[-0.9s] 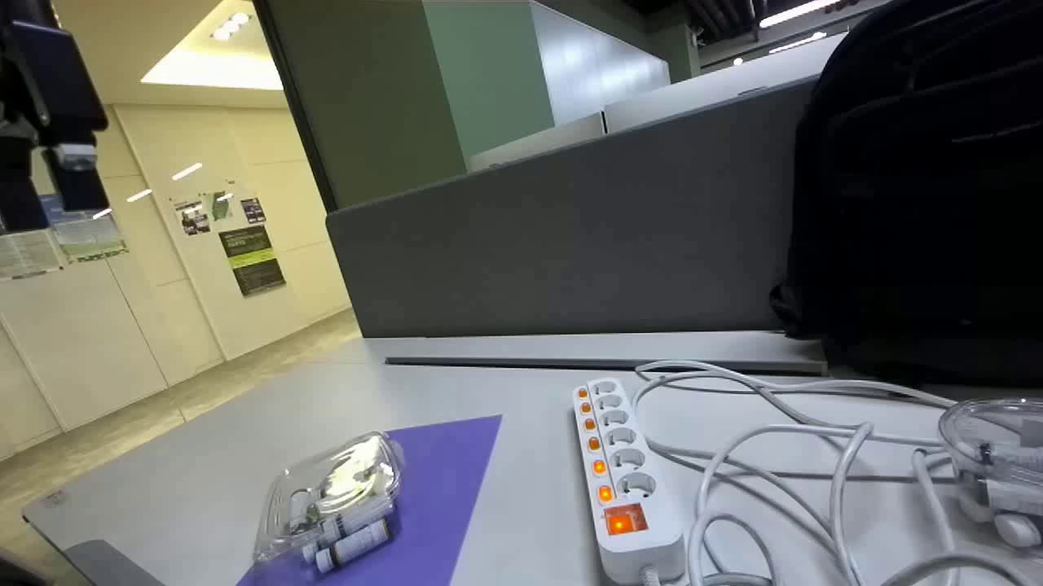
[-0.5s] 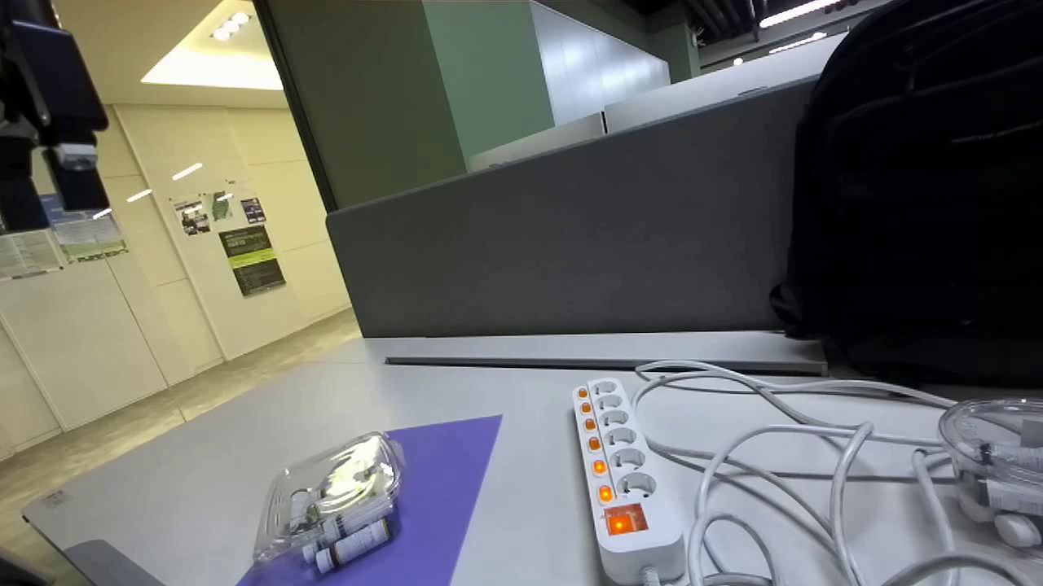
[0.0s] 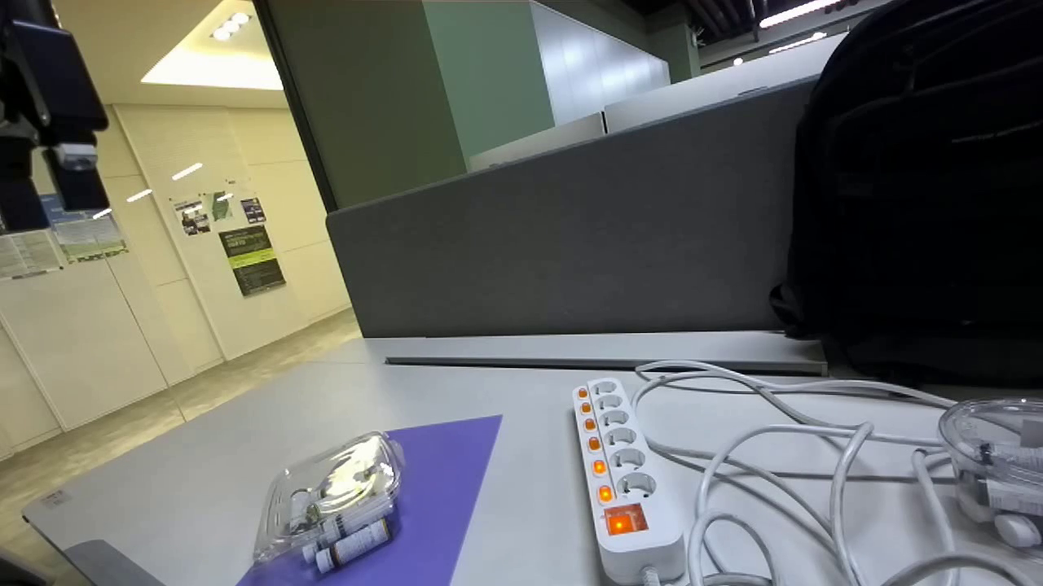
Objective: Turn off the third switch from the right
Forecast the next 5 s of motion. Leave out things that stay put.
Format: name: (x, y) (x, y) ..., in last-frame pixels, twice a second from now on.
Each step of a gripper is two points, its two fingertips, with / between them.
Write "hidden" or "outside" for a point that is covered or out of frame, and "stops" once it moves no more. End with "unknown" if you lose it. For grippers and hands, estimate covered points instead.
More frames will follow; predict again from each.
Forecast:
gripper: (90, 207)/(33, 225) (131, 206)/(75, 225) (316, 264)/(263, 273) (437, 324)/(380, 322) (508, 353)/(448, 344) (520, 354)/(459, 345) (566, 391)/(524, 379) (587, 417)/(578, 414) (583, 437)/(582, 437) (598, 457)/(597, 457) (590, 480)/(590, 479)

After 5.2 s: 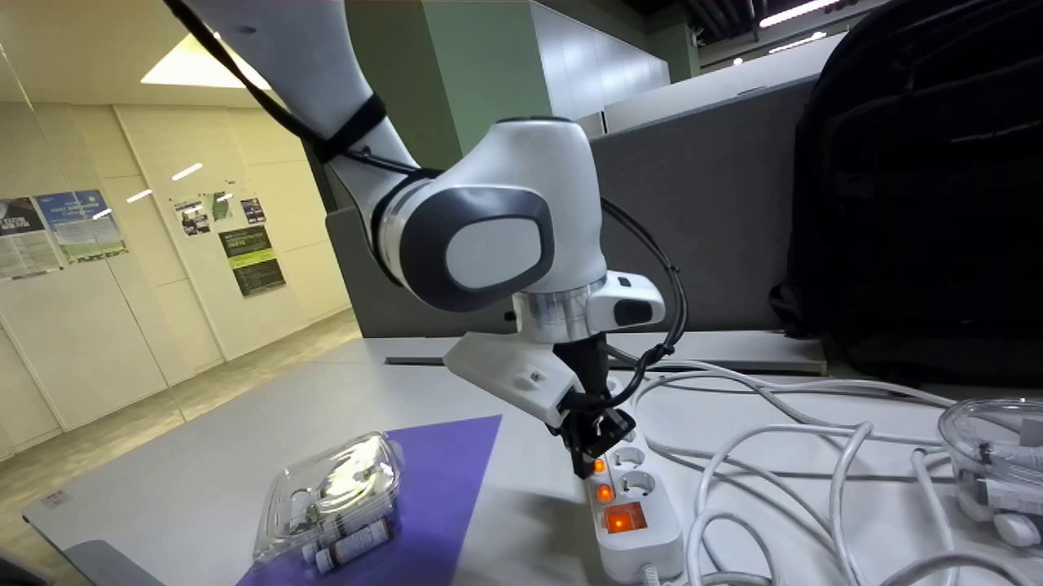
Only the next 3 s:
white power strip with orange switches: (626, 482) (626, 482) (626, 482) (626, 482) (630, 482) (647, 482) (662, 482)
white power cable: (799, 480) (799, 480) (799, 480) (799, 480) (802, 480) (814, 478) (825, 477)
gripper: (587, 473)/(587, 473) (586, 456)/(586, 456) (601, 455)/(600, 455) (601, 460)/(600, 460) (602, 462)/(601, 461) (623, 464)/(622, 463) (630, 462)/(630, 462)

